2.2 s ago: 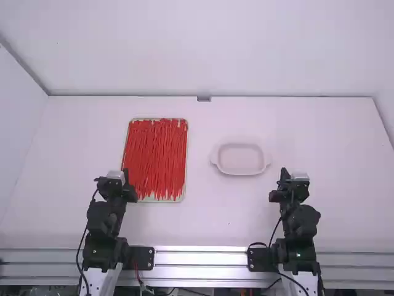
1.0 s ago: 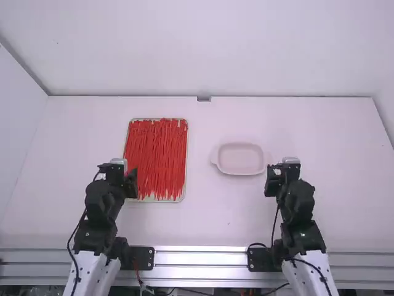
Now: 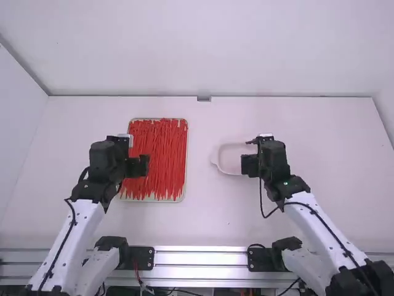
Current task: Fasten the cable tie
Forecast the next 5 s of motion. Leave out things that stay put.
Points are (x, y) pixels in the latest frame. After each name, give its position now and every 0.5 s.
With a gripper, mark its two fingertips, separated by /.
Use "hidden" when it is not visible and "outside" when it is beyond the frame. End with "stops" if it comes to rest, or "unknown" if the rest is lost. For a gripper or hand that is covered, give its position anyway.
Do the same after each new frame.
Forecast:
robot's left gripper: (126, 156)/(149, 157) (127, 148)/(152, 150) (128, 130)/(153, 134) (144, 120)/(167, 128) (134, 124)/(157, 128) (133, 122)/(156, 126) (135, 129)/(157, 131) (136, 129)/(158, 131) (136, 130)/(158, 131) (138, 130)/(160, 130) (138, 134)/(160, 134)

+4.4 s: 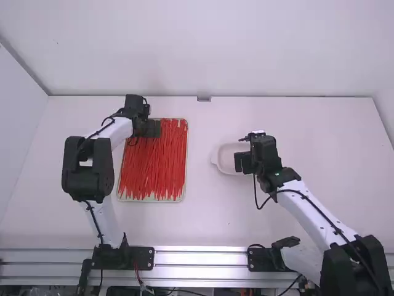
robot's right gripper: (237, 155)/(263, 151) (237, 156)/(262, 152) (236, 157)/(261, 152) (228, 156)/(252, 149) (222, 160)/(244, 150) stops

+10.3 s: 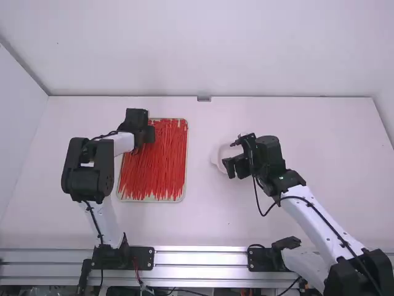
red cable tie: (133, 158) (133, 158) (133, 158) (133, 158) (133, 158) (133, 158) (133, 157) (132, 150) hidden (129, 142) (153, 142)
robot's left gripper: (146, 132)/(150, 132) (146, 132)/(150, 132) (146, 132)/(150, 132) (146, 133)/(150, 133) (147, 134)/(150, 133) (148, 133)/(149, 133) (148, 132)/(149, 132) (144, 116)/(144, 116) (129, 95)/(129, 95) (126, 113)/(127, 113) (150, 112)/(151, 112)
robot's right gripper: (223, 161)/(246, 151) (223, 161)/(246, 151) (223, 161)/(246, 151) (223, 161)/(246, 151) (223, 161)/(246, 151) (223, 161)/(246, 151) (223, 161)/(246, 151) (223, 161)/(246, 151) (224, 160)/(246, 151) (220, 155)/(243, 146) (208, 142)/(231, 132)

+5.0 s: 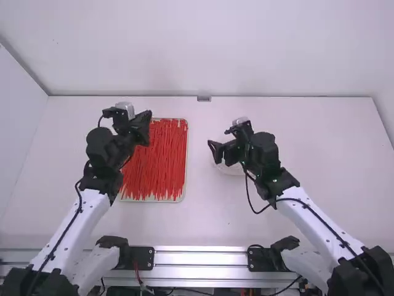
red cable tie: (153, 142) (181, 138) (192, 139) (196, 140) (196, 142) (205, 136) (215, 134) (213, 134) (211, 133) stops
robot's left gripper: (150, 112)/(151, 112) (176, 109)/(177, 109) (187, 111)/(188, 112) (188, 111)/(188, 111) (185, 109)/(191, 113) (176, 103)/(197, 120) (179, 90)/(189, 119) (207, 96)/(201, 122) (217, 102)/(212, 122) (218, 109)/(216, 116) (217, 110)/(217, 110)
robot's right gripper: (208, 142)/(231, 132) (189, 141)/(211, 125) (181, 134)/(201, 119) (189, 126)/(193, 123) (191, 125)/(191, 125) (201, 122)/(201, 122) (209, 125)/(209, 125) (210, 125)/(210, 125) (208, 122)/(208, 122) (206, 123)/(206, 123) (206, 125)/(209, 117)

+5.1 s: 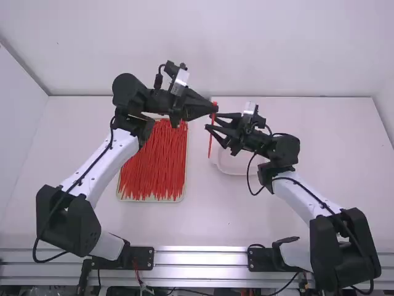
red cable tie: (212, 129) (201, 113) (201, 113) (201, 112) (207, 107) (234, 87) (251, 70) (244, 71) (231, 83) (224, 91) (214, 93)
robot's left gripper: (217, 108)/(217, 108) (201, 89)/(201, 89) (199, 85)/(199, 85) (199, 82)/(199, 82) (200, 75)/(200, 85) (191, 71)/(196, 85) (190, 71)/(195, 85) (182, 67)/(188, 82) (178, 67)/(187, 77) (181, 66)/(190, 75) (189, 67)/(196, 78)
robot's right gripper: (207, 125)/(210, 116) (202, 142)/(206, 125) (198, 153)/(203, 127) (201, 140)/(201, 140) (205, 136)/(205, 136) (229, 116)/(229, 116) (244, 93)/(244, 93) (240, 98)/(240, 98) (234, 109)/(234, 109) (231, 119)/(231, 119) (224, 118)/(224, 118)

